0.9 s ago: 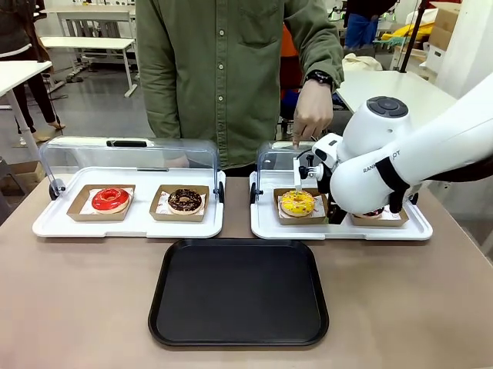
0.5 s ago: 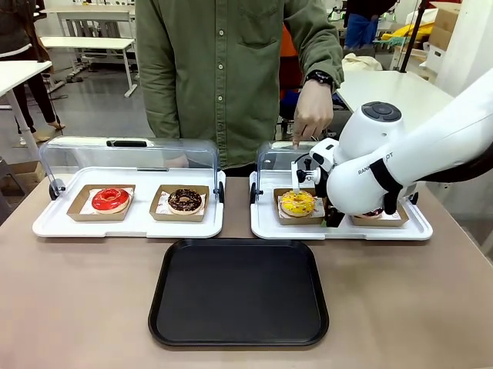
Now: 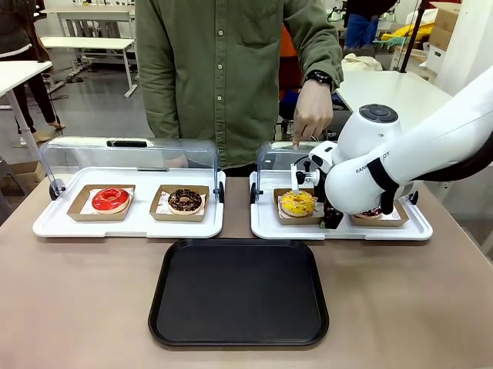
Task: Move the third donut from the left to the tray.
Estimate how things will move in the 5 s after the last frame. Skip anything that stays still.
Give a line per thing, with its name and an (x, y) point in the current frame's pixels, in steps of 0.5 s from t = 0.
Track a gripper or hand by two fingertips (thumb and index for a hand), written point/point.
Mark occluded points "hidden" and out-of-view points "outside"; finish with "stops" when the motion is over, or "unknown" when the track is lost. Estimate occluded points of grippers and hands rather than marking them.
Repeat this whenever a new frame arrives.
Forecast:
yellow donut in cardboard box: (300, 206) (299, 203) (299, 201) (299, 199) (297, 193) (290, 194) (263, 216) (242, 250) (233, 269) (232, 274) (232, 277)
human hand on the right: (300, 134)/(296, 147) (300, 134)/(296, 147) (293, 131)/(288, 145) (281, 142)/(279, 155) (277, 166)/(281, 178) (277, 166)/(282, 178) outside outside outside outside outside
robot's right gripper: (319, 207)/(321, 223) (319, 212)/(320, 223) (319, 218)/(320, 219) (318, 219)/(318, 219) (318, 211)/(318, 211) (314, 216)/(314, 217) (286, 239)/(286, 240) (265, 275)/(265, 276) (259, 293)/(259, 294) (259, 304)/(259, 305) (258, 286)/(259, 318)

